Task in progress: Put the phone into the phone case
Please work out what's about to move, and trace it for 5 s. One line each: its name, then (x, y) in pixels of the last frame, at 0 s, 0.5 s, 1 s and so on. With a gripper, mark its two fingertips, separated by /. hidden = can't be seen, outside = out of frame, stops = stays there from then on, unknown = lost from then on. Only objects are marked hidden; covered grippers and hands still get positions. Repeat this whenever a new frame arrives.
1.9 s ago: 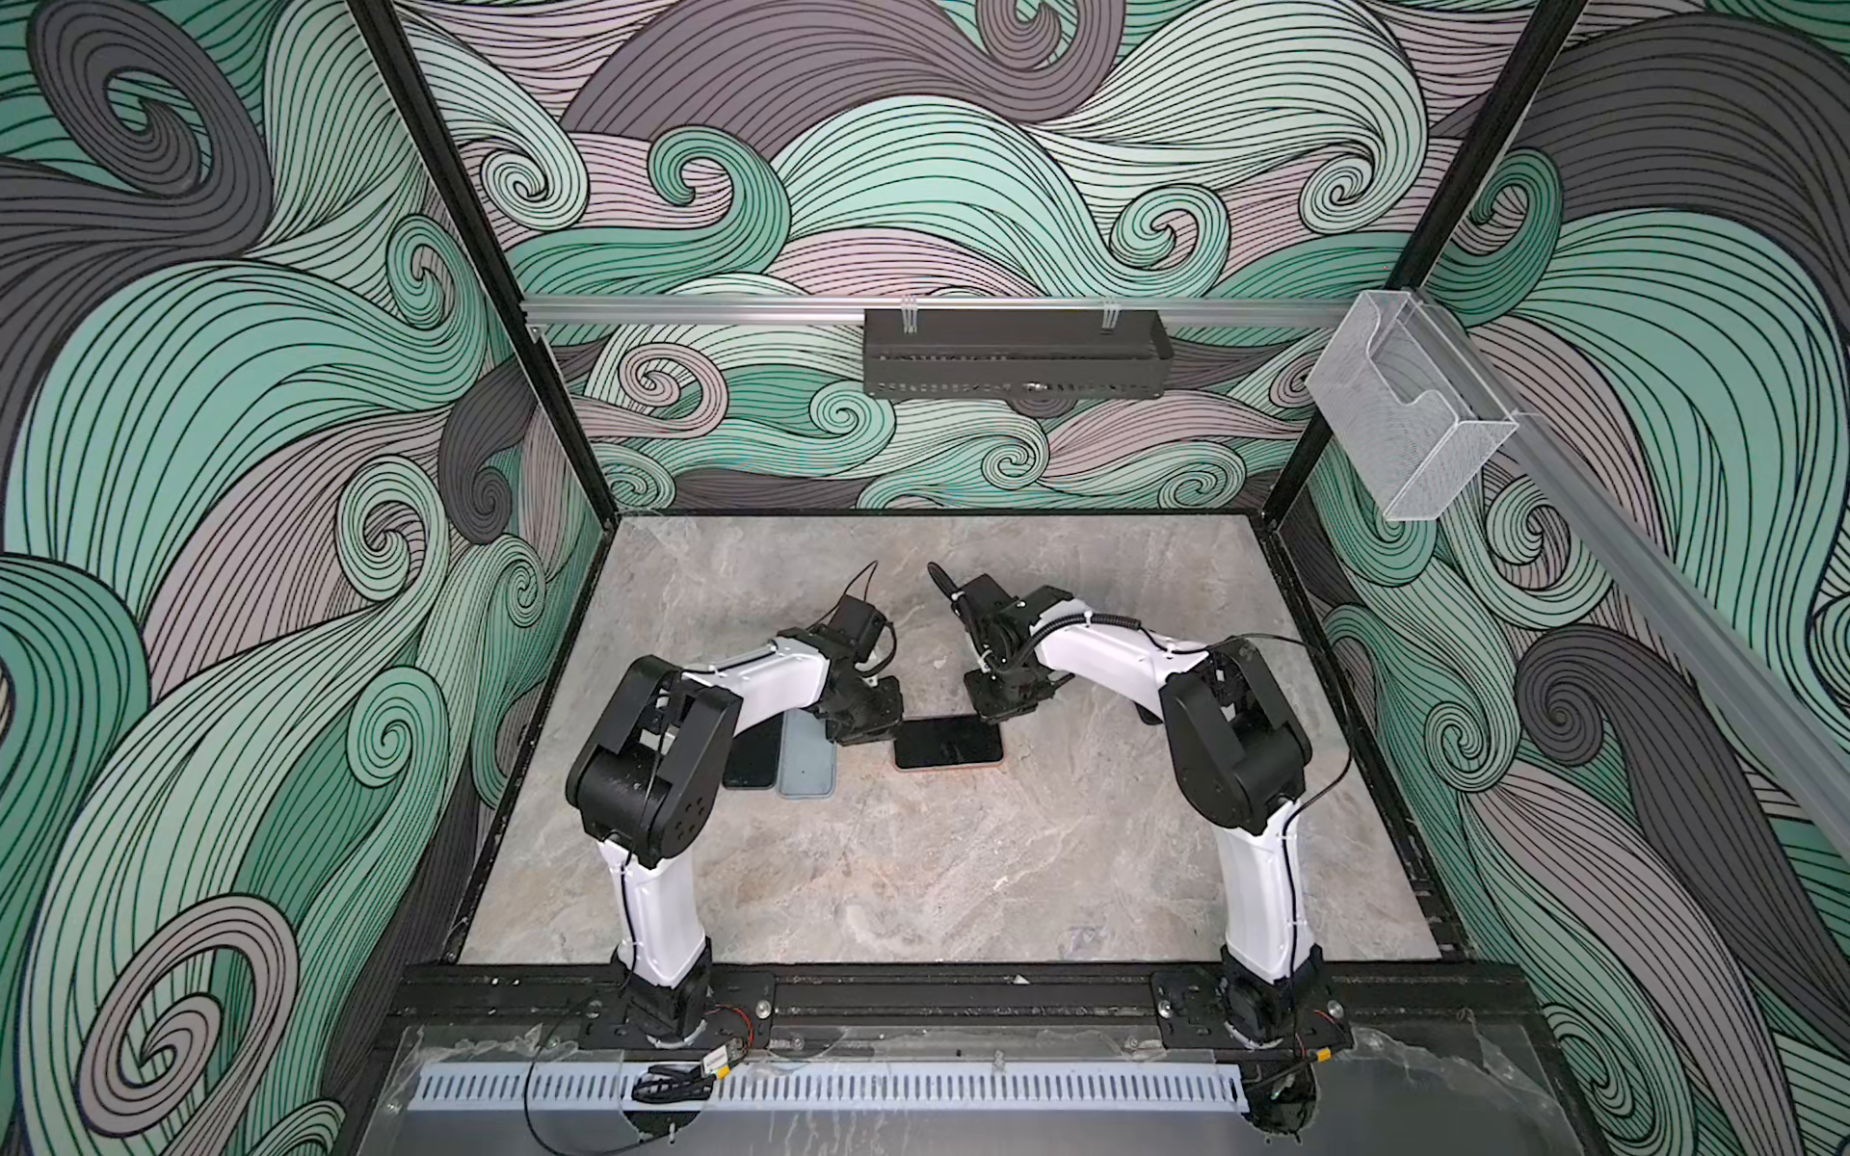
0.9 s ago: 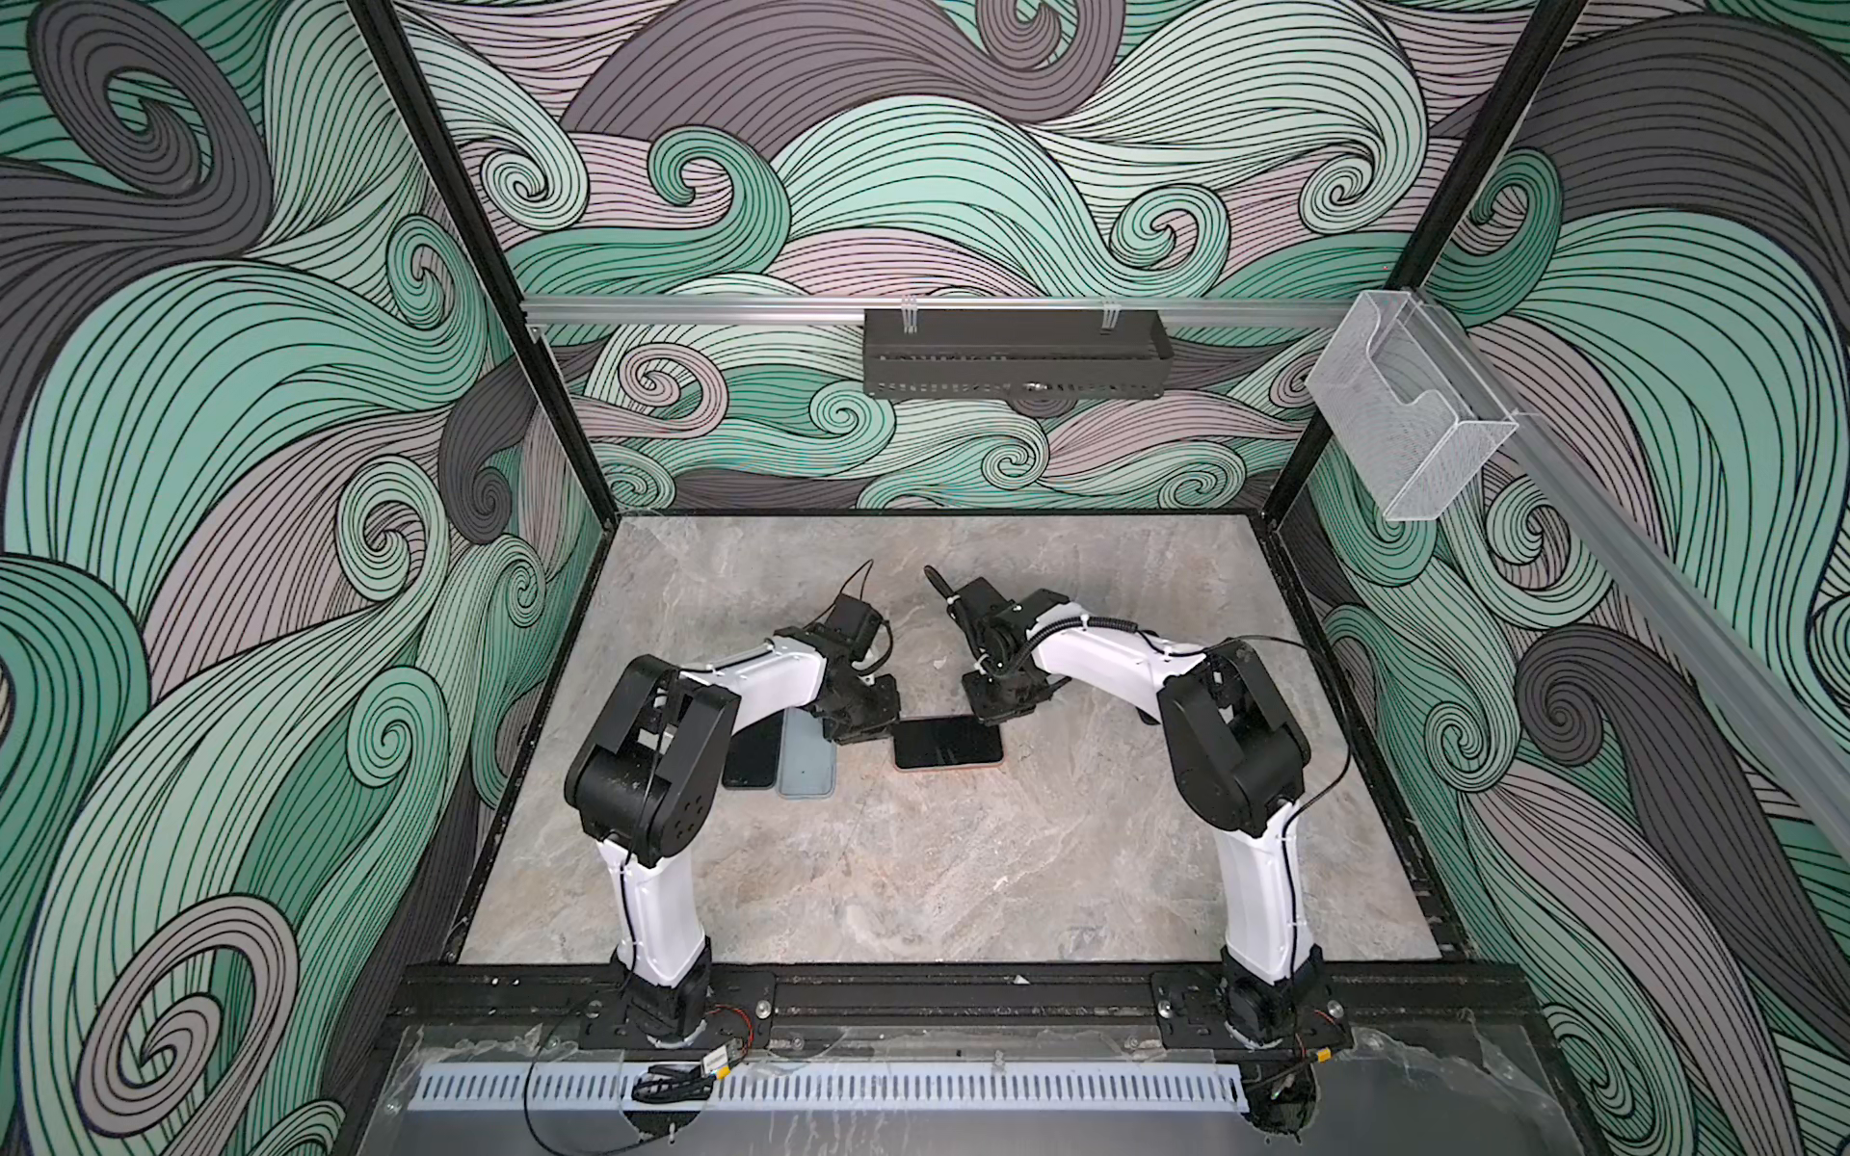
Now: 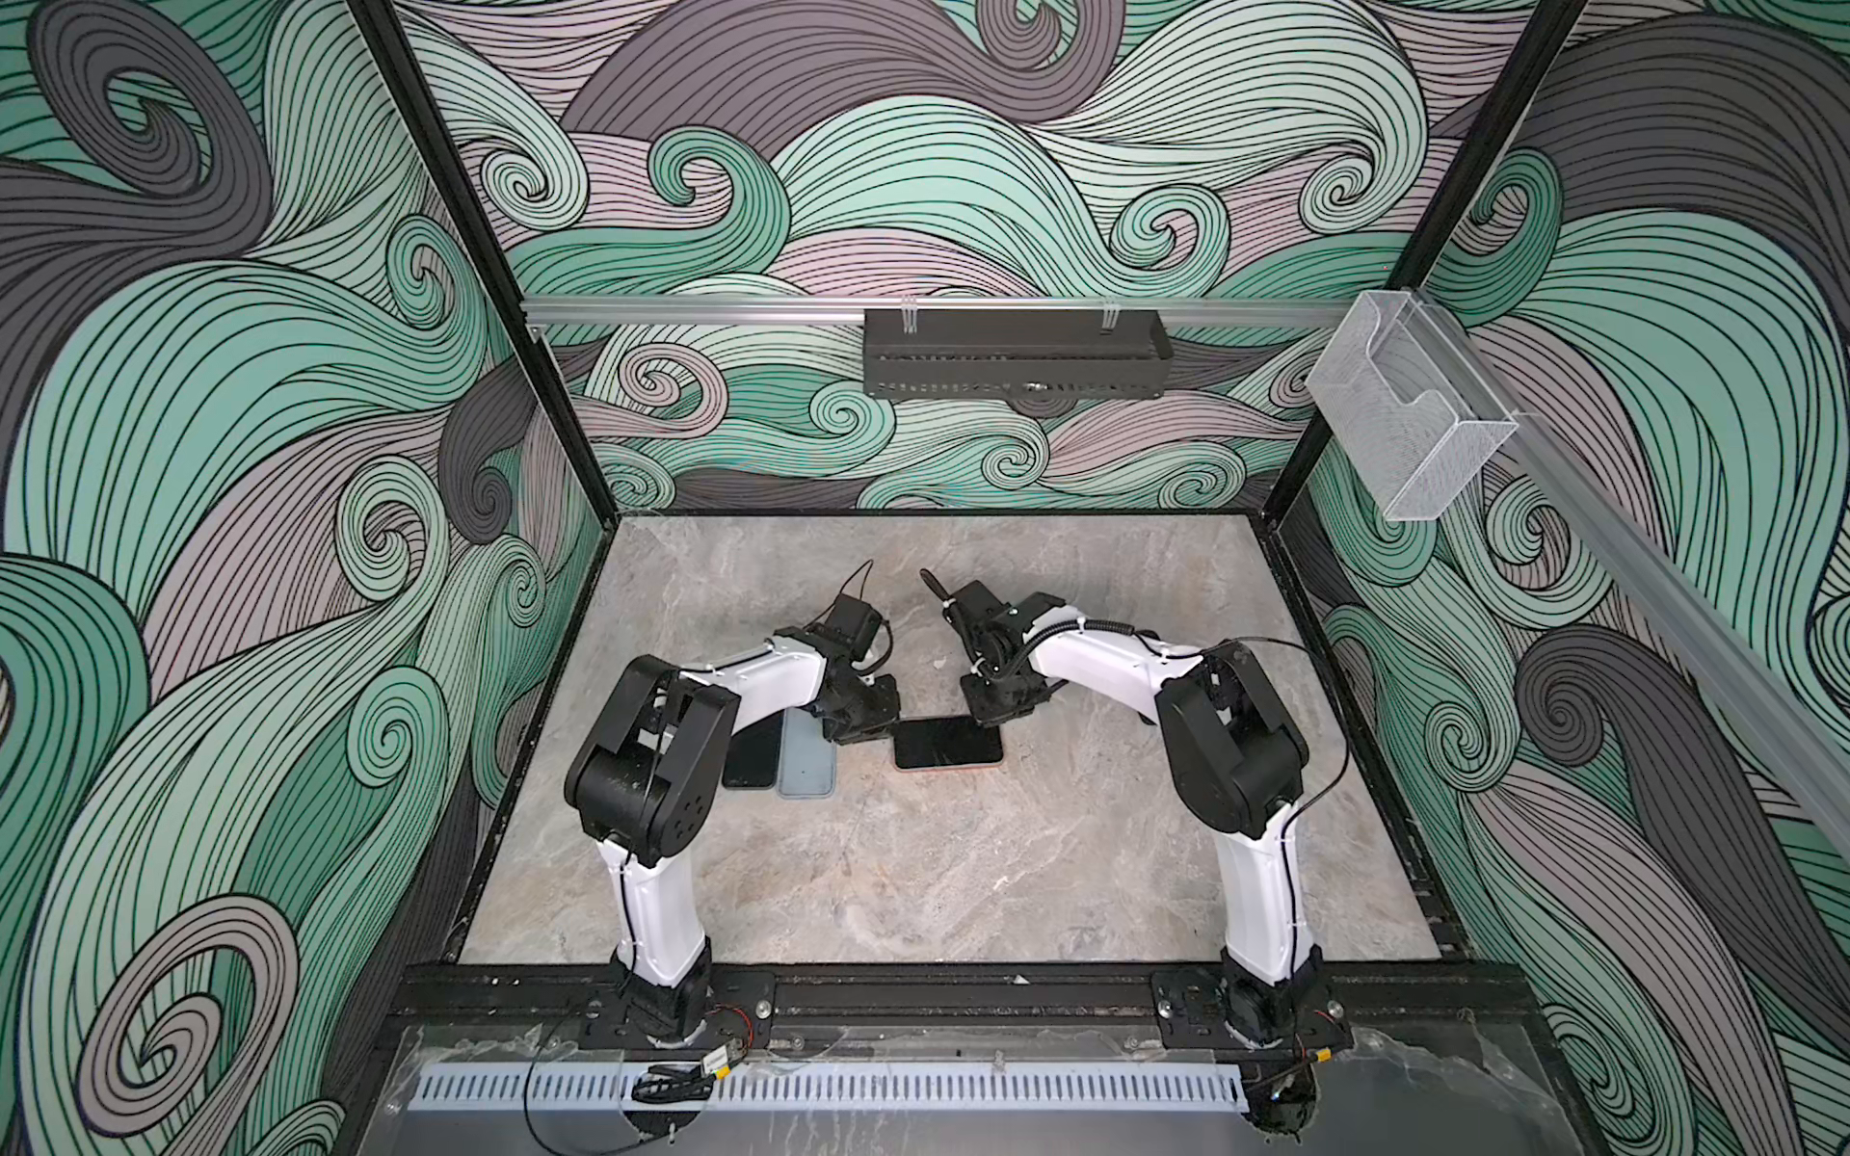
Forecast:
phone in pink case: (948, 743) (948, 743) (948, 743) (945, 749) (942, 754) (940, 757) (945, 753) (955, 742) (958, 741) (962, 742) (1007, 725)
robot's left gripper: (886, 734)/(894, 732) (886, 734)/(893, 732) (886, 734)/(893, 732) (887, 733)/(894, 731) (882, 736)/(893, 733) (874, 746)/(888, 742) (882, 763)/(896, 759) (897, 745)/(914, 739) (805, 718)/(844, 702) (751, 752)/(794, 734) (748, 762)/(788, 744)
robot's right gripper: (995, 725)/(1005, 722) (996, 725)/(1006, 721) (996, 726)/(1006, 722) (971, 706)/(982, 703) (975, 728)/(991, 724) (988, 776)/(1025, 769) (964, 787)/(994, 787) (964, 761)/(1012, 721) (954, 776)/(984, 723) (958, 764)/(980, 725) (1015, 733)/(1053, 708)

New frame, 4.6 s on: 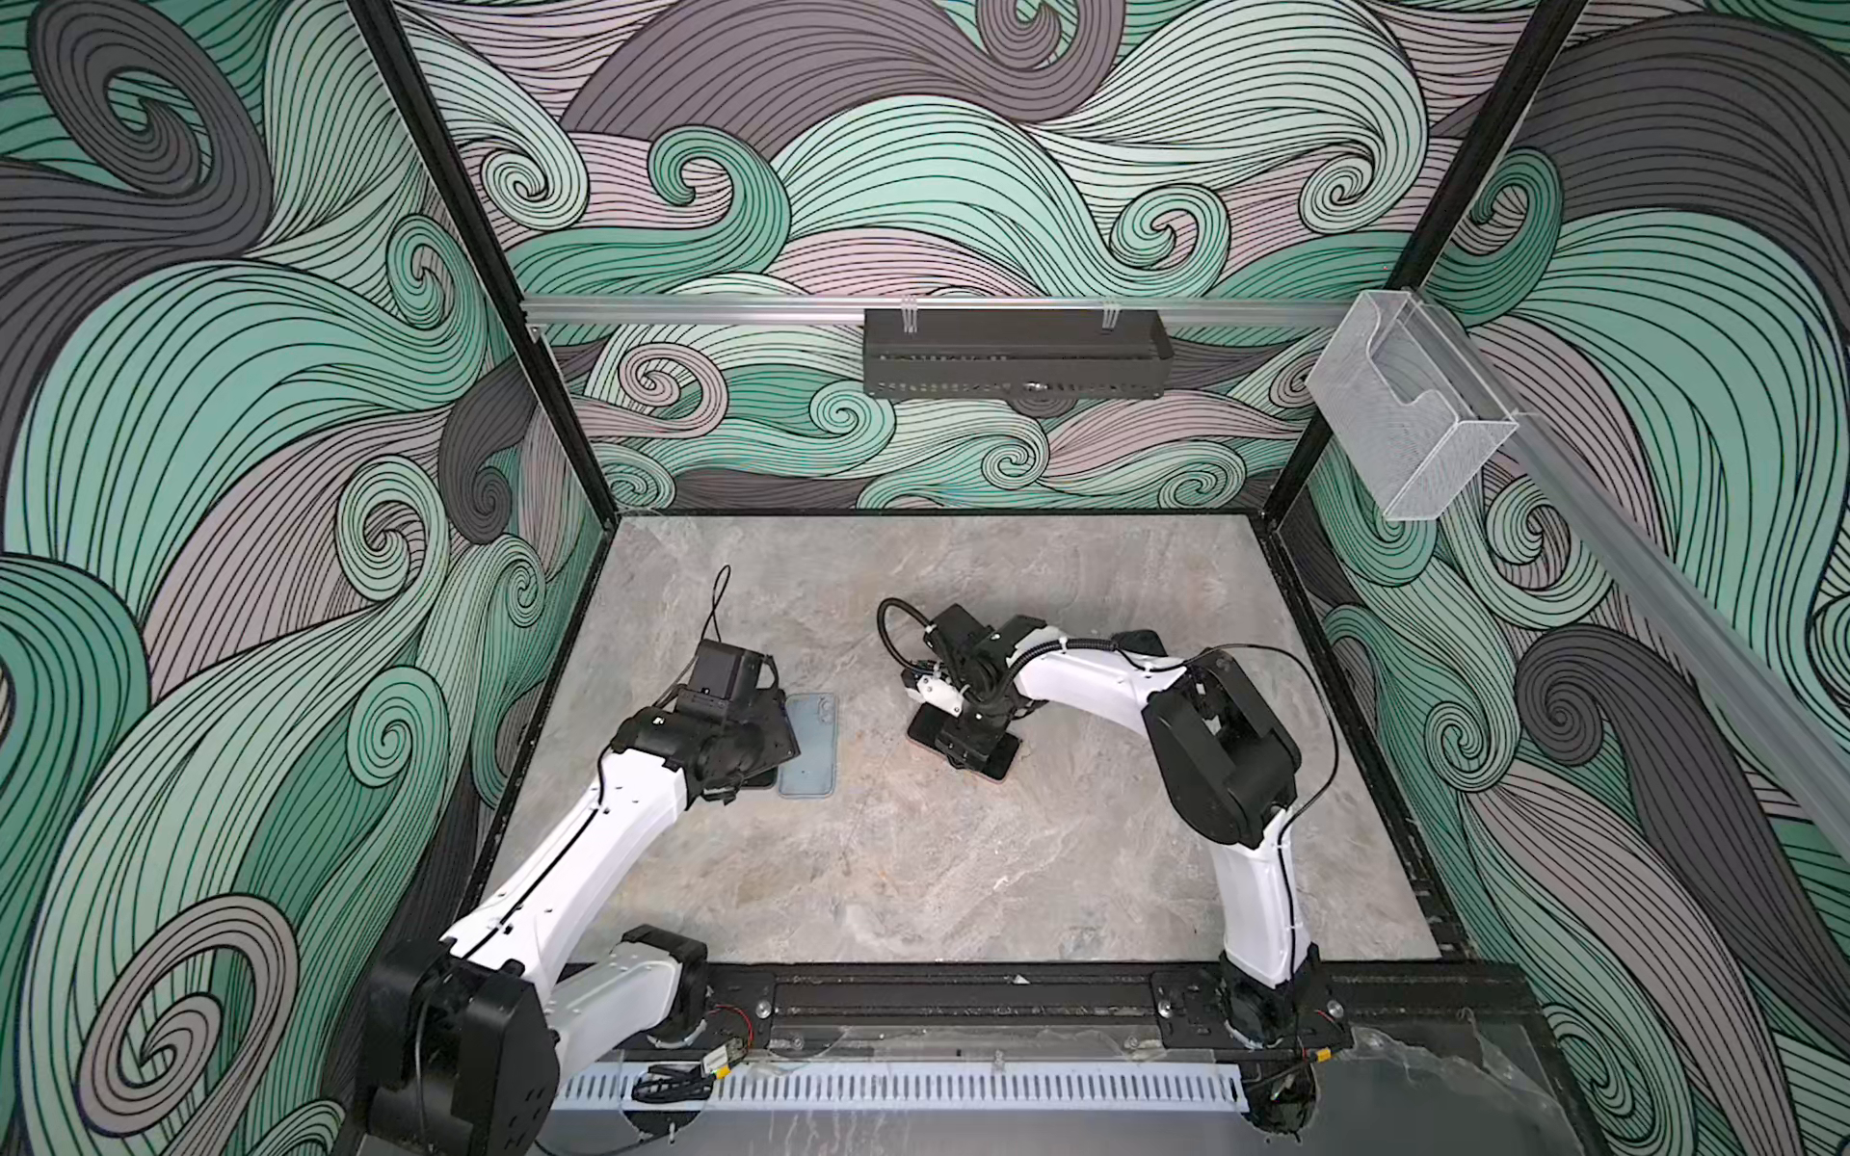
phone in pink case: (963, 743) (1018, 721) (1073, 699) (1096, 691) stops
light blue phone case: (806, 743) (806, 743) (806, 743) (806, 743) (806, 743) (810, 744) (843, 747) (903, 737) (931, 720) stops
robot's left gripper: (747, 753)/(790, 735) (748, 765)/(788, 748) (755, 769)/(789, 755) (761, 739)/(793, 726) (717, 742)/(749, 725) (686, 753)/(718, 729) (696, 753)/(732, 726) (748, 743)/(781, 723) (816, 733)/(848, 725) (863, 693)/(886, 696) (877, 710)/(890, 711)
robot's right gripper: (960, 762)/(985, 724) (1035, 722)/(1075, 701) (1082, 696)/(1128, 684) (1024, 701)/(1073, 680) (881, 749)/(917, 733) (821, 784)/(848, 772) (863, 767)/(867, 764) (959, 735)/(959, 734) (965, 710)/(986, 683) (991, 757)/(1017, 753) (960, 747)/(979, 747)

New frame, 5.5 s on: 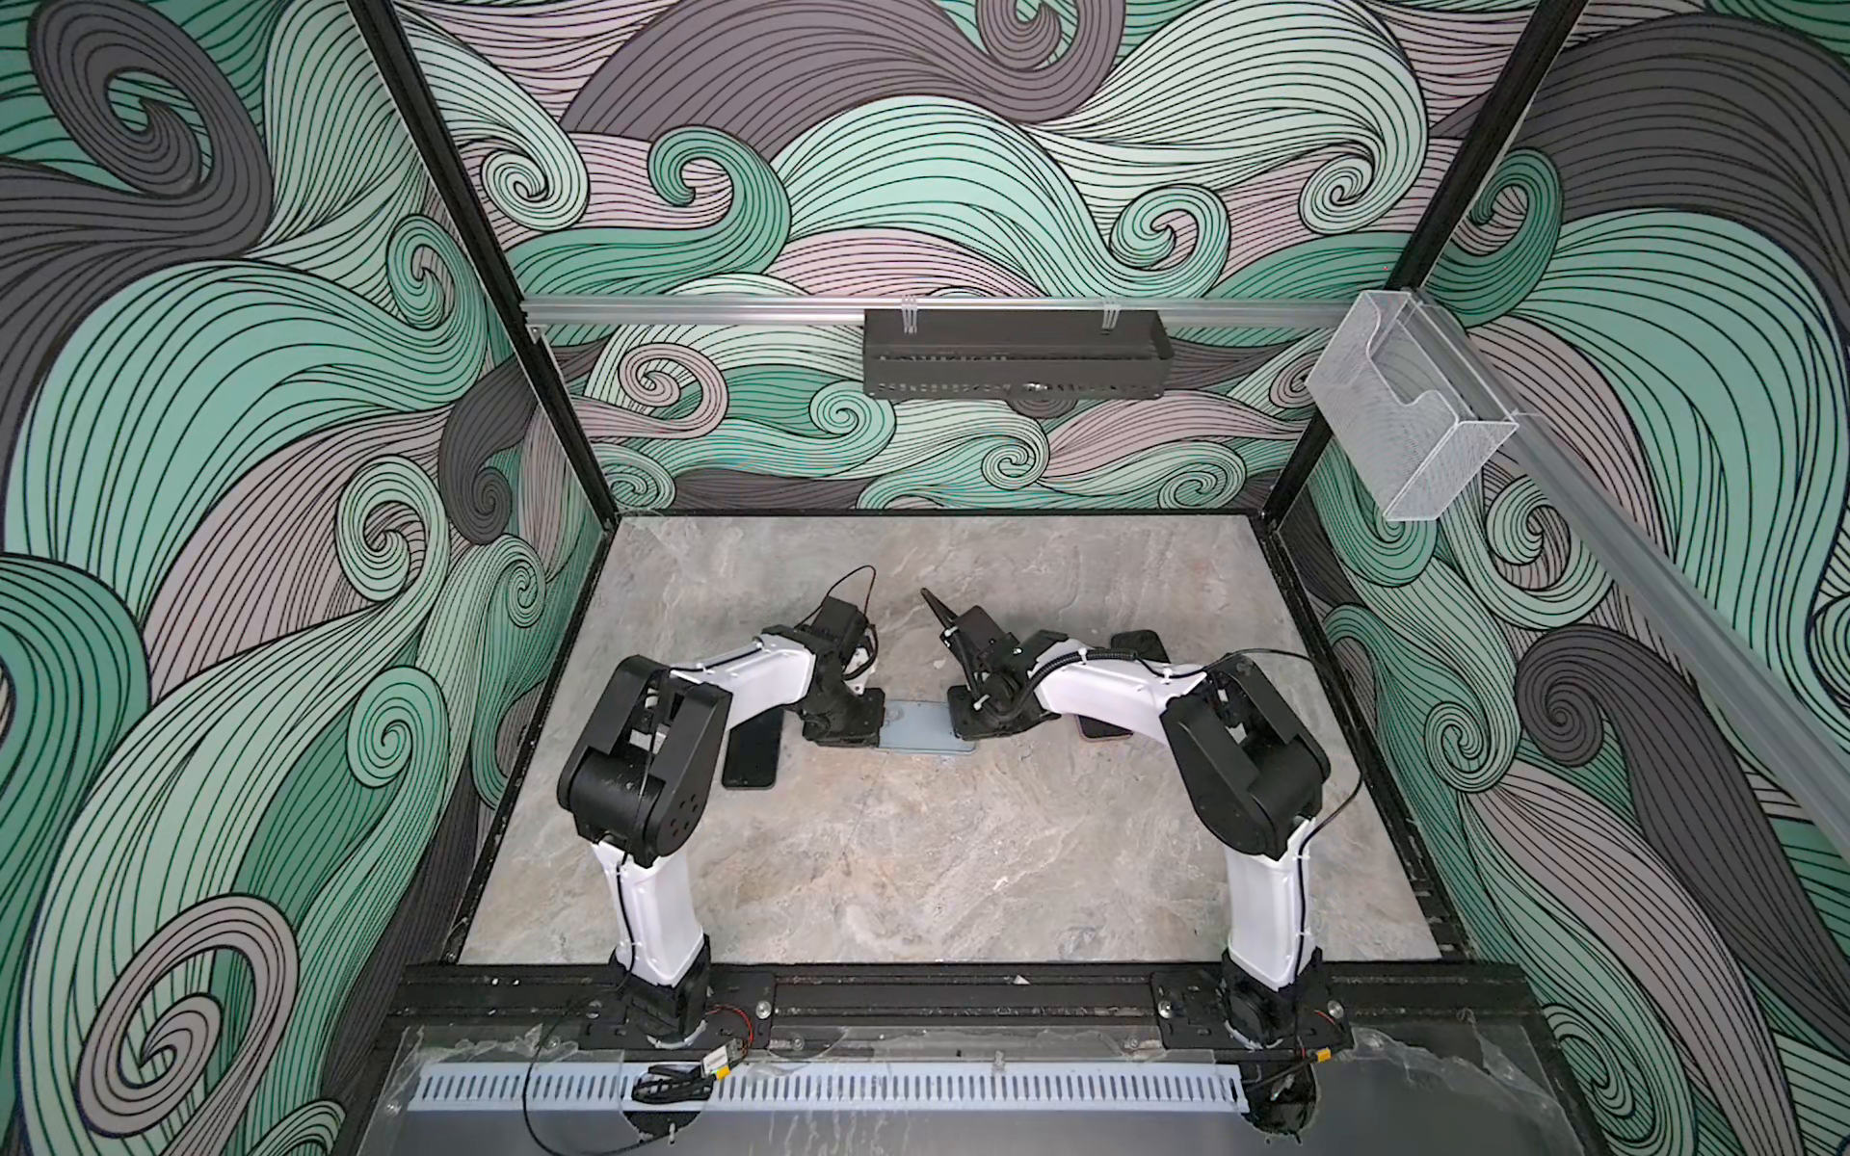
blue phone with black screen: (754, 737) (754, 737) (754, 737) (754, 737) (753, 736) (754, 733) (788, 726) (838, 702) (880, 679) stops
robot's left gripper: (869, 744)/(879, 744) (866, 745)/(887, 742) (744, 719)/(792, 708) (706, 755)/(775, 737) (727, 757)/(780, 742) (732, 756)/(779, 743) (769, 746)/(816, 731) (836, 706)/(879, 684) (894, 626)/(910, 612) (812, 695)/(845, 672) (734, 743)/(770, 706)
robot's right gripper: (964, 726)/(979, 724) (973, 716)/(993, 712) (982, 694)/(1019, 683) (999, 729)/(1038, 716) (999, 729)/(1038, 716) (1000, 729)/(1039, 715) (994, 742)/(1030, 730) (961, 730)/(988, 718) (919, 700)/(945, 688) (919, 682)/(958, 665) (878, 729)/(924, 699)

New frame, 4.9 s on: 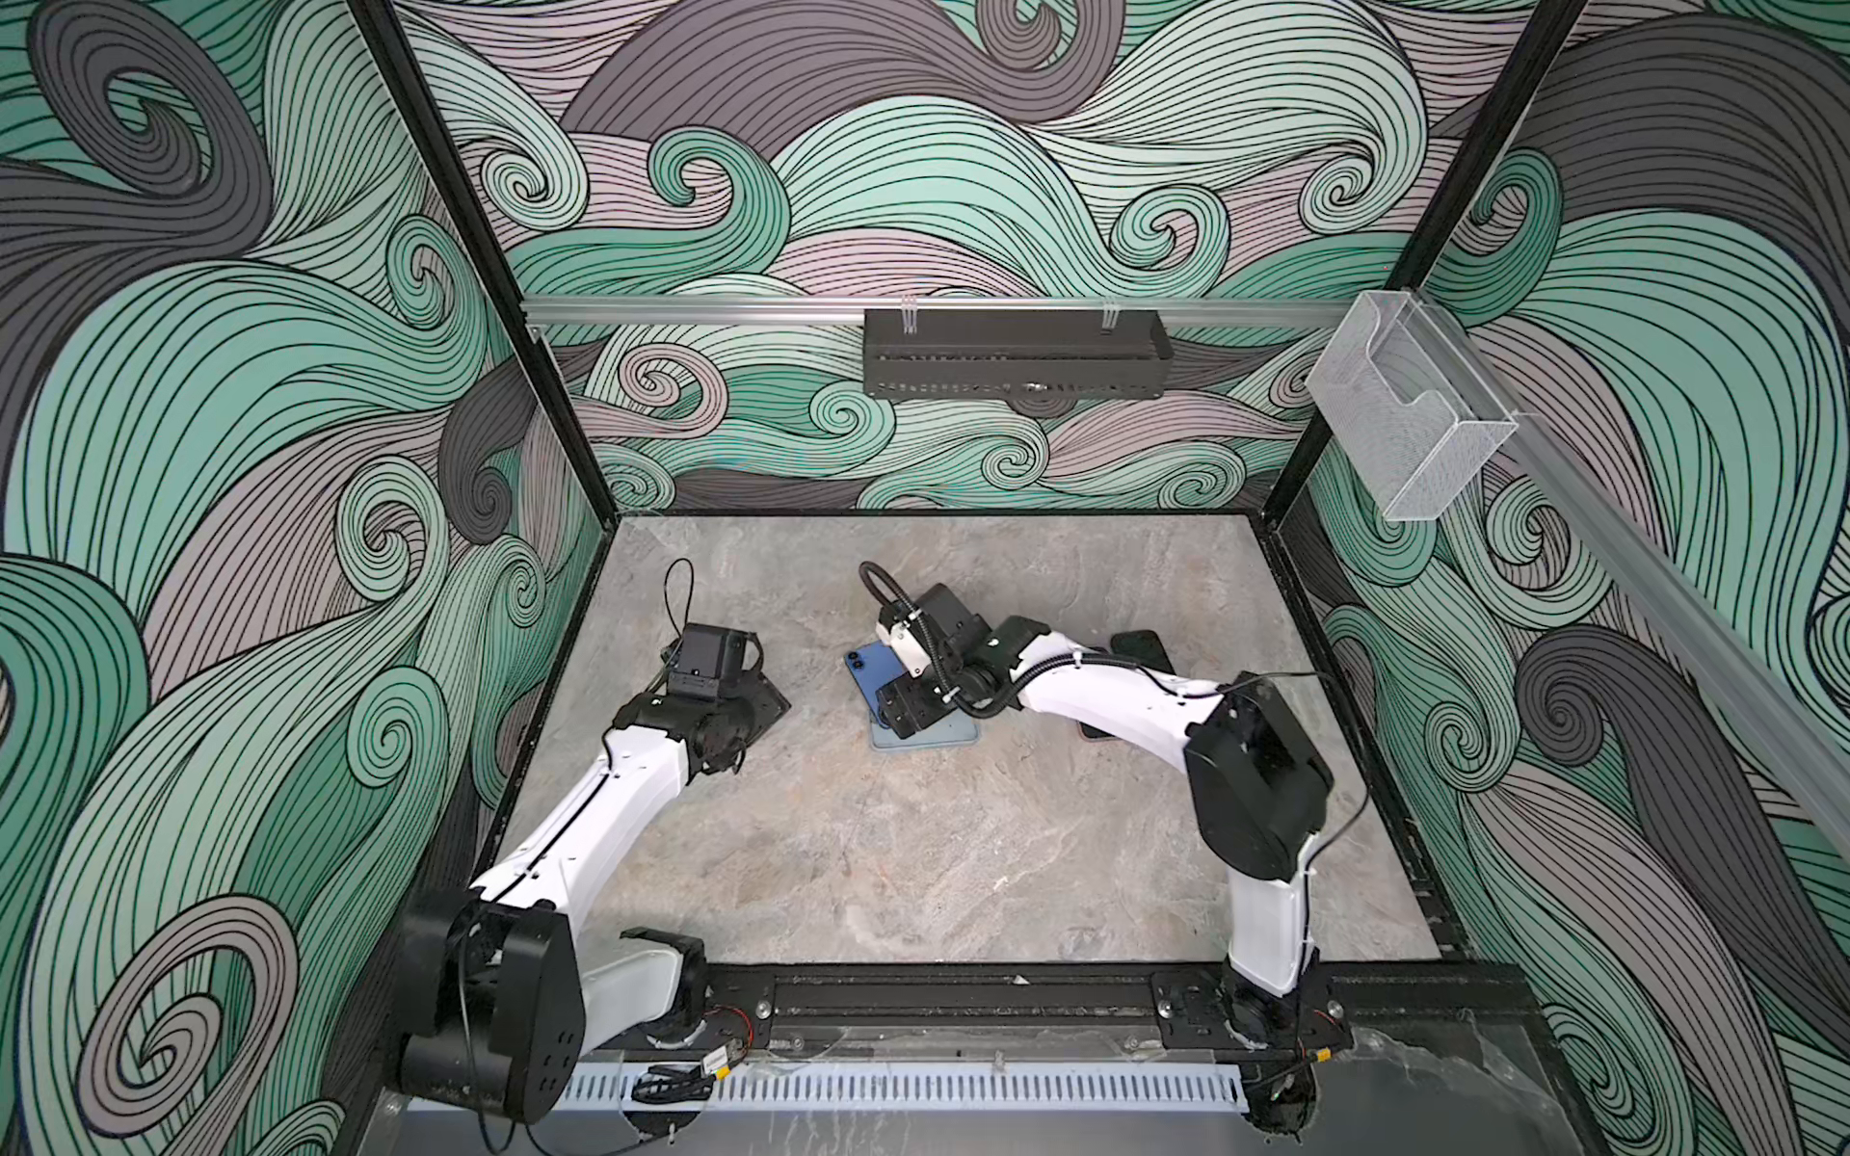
blue phone with black screen: (882, 685) (880, 688) (880, 690) (884, 687) (884, 684) (893, 680) (917, 673) (945, 671) (959, 688) (962, 704) (969, 717)
robot's left gripper: (742, 734)/(778, 699) (732, 749)/(768, 712) (735, 750)/(770, 714) (739, 753)/(776, 717) (736, 754)/(774, 718) (735, 751)/(774, 715) (751, 722)/(791, 690) (801, 663)/(833, 649) (860, 631)/(883, 663) (902, 652)/(896, 706) (911, 655)/(902, 711)
robot's right gripper: (883, 715)/(928, 688) (871, 723)/(918, 692) (872, 717)/(918, 685) (858, 700)/(905, 672) (869, 699)/(908, 676) (871, 699)/(908, 677) (873, 646)/(911, 630) (931, 683)/(961, 680) (951, 692)/(963, 700) (963, 709)/(964, 721) (964, 730)/(960, 738)

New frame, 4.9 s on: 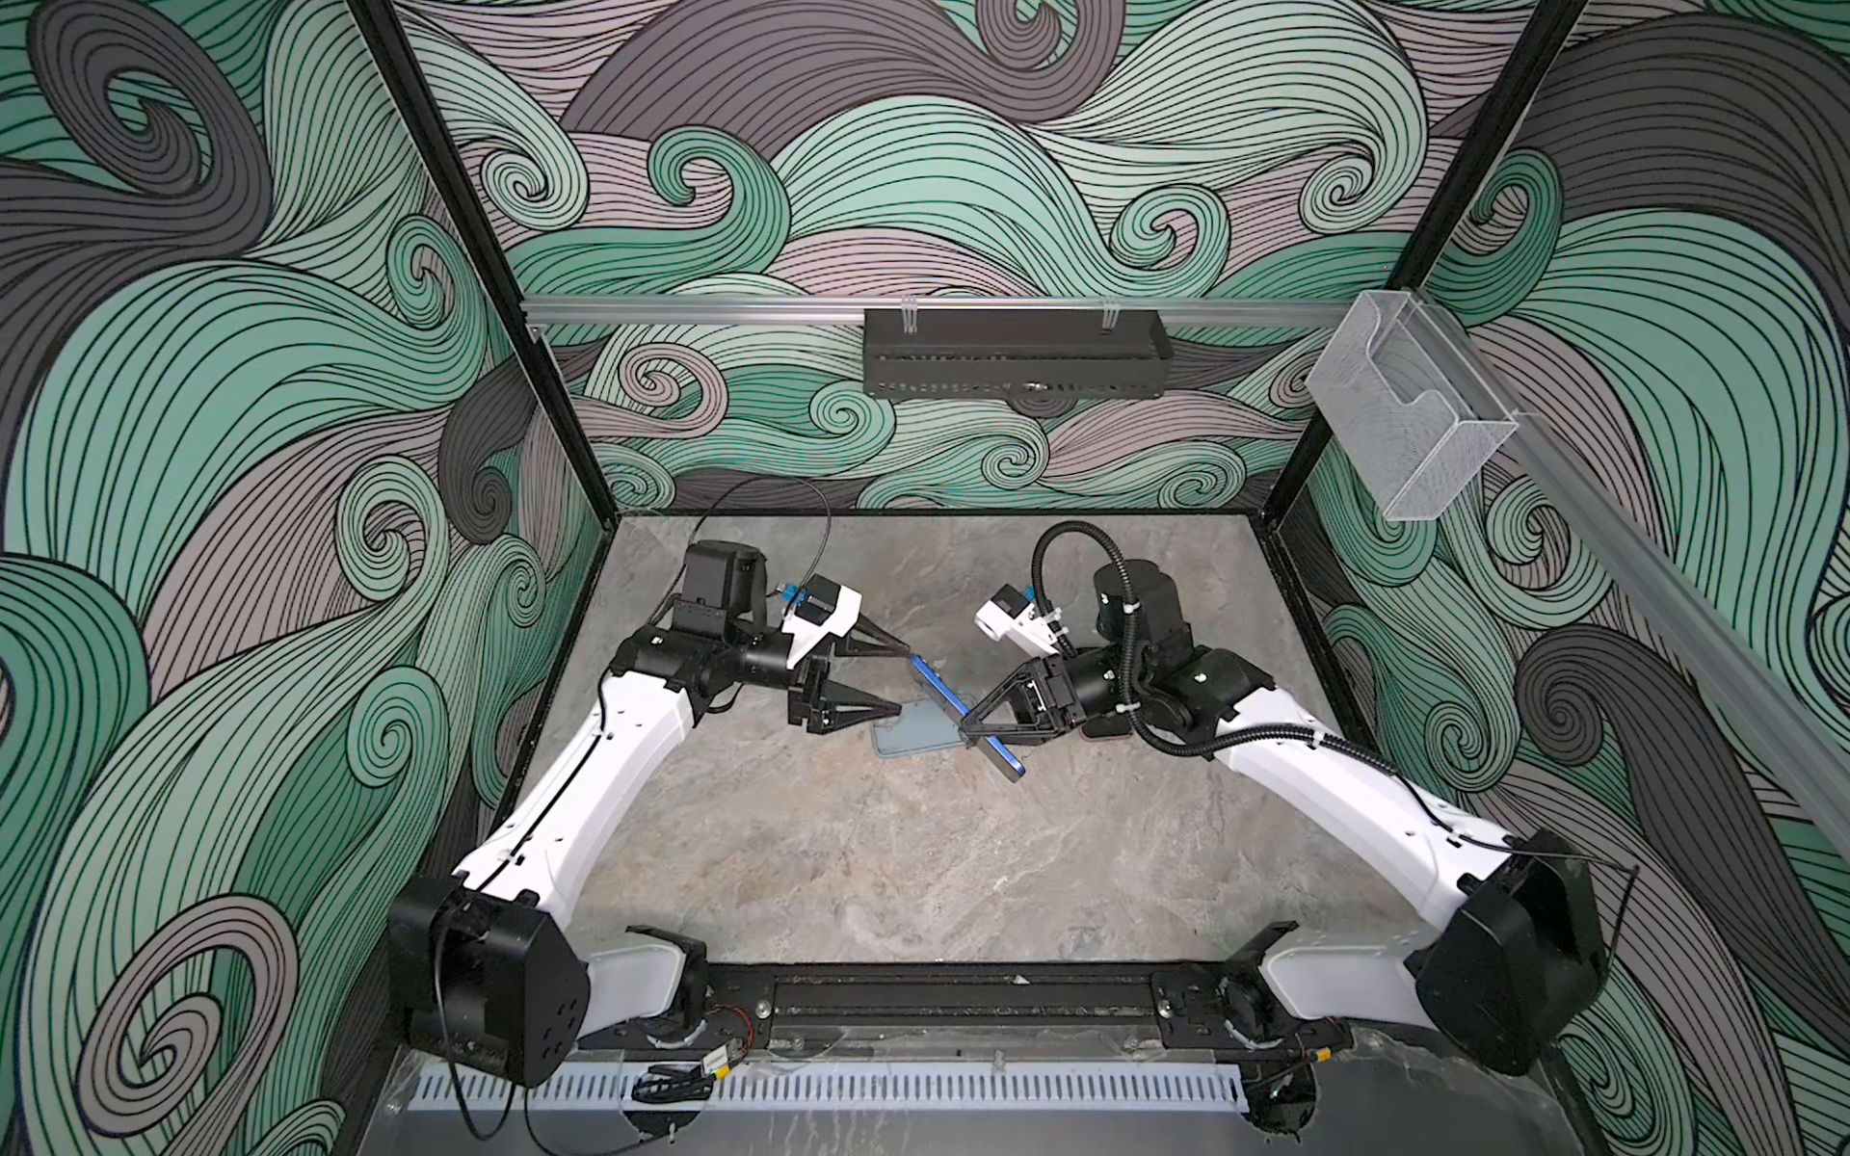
blue phone with black screen: (968, 717) (976, 718) (983, 720) (977, 685) (979, 660) (986, 650) (1006, 650) (1009, 650) (1012, 644) (1001, 684) (983, 710)
robot's left gripper: (908, 653)/(900, 709) (924, 692)/(921, 704) (923, 700)/(922, 705) (929, 682)/(929, 685) (938, 655)/(940, 657) (938, 644)/(939, 645) (954, 642)/(956, 643) (952, 633)/(958, 637) (891, 635)/(920, 632) (839, 707)/(870, 698) (855, 743)/(876, 734)
robot's right gripper: (964, 728)/(961, 736) (969, 740)/(961, 752) (989, 716)/(981, 726) (1039, 703)/(1062, 670) (1046, 694)/(1063, 676) (1055, 665)/(1057, 653) (1051, 656)/(1050, 649) (1053, 654)/(1053, 652) (1054, 648)/(1054, 647) (1039, 684)/(1041, 685) (1001, 709)/(1004, 710)

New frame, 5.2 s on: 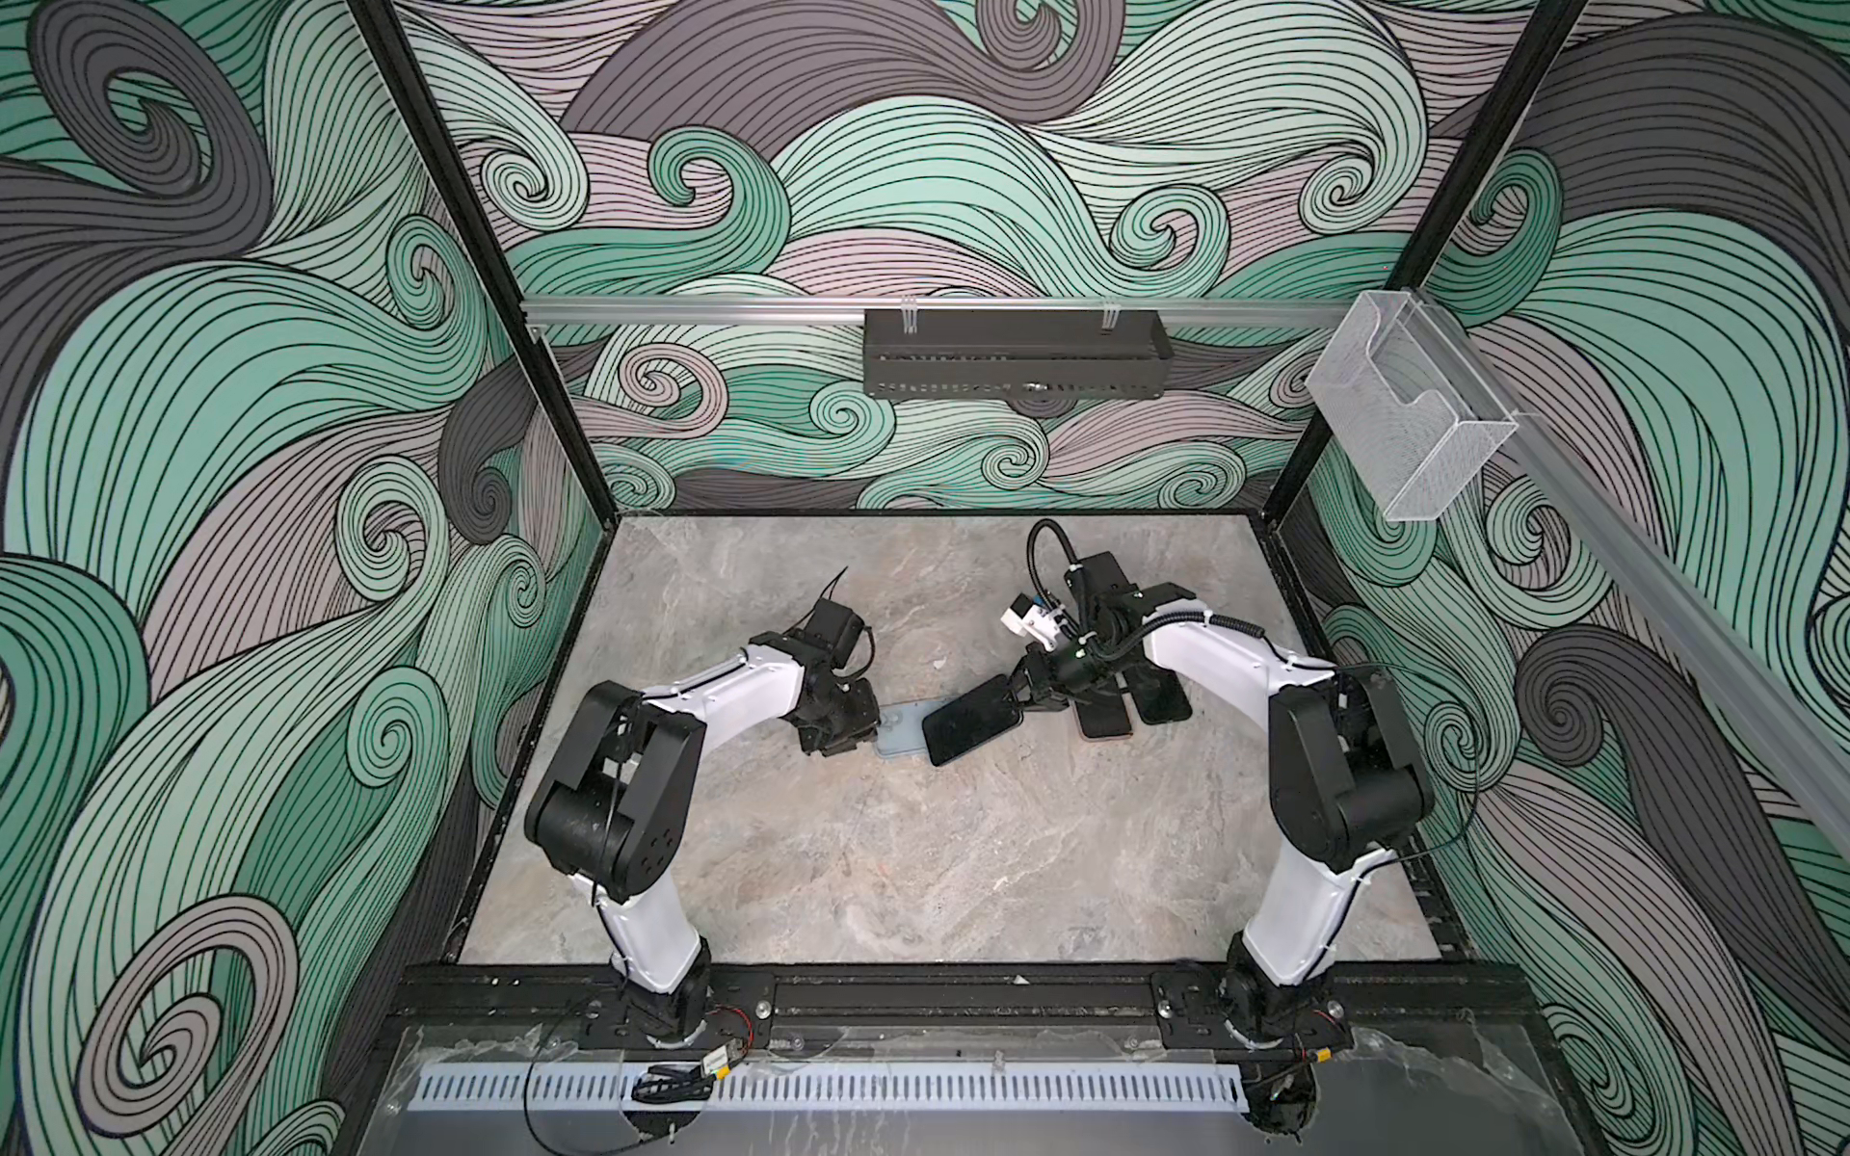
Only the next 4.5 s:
blue phone with black screen: (974, 717) (964, 709) (955, 708) (942, 715) (939, 717) (937, 719) (936, 720) (941, 724) stops
robot's left gripper: (857, 746)/(876, 738) (868, 738)/(881, 732) (875, 740)/(881, 737) stops

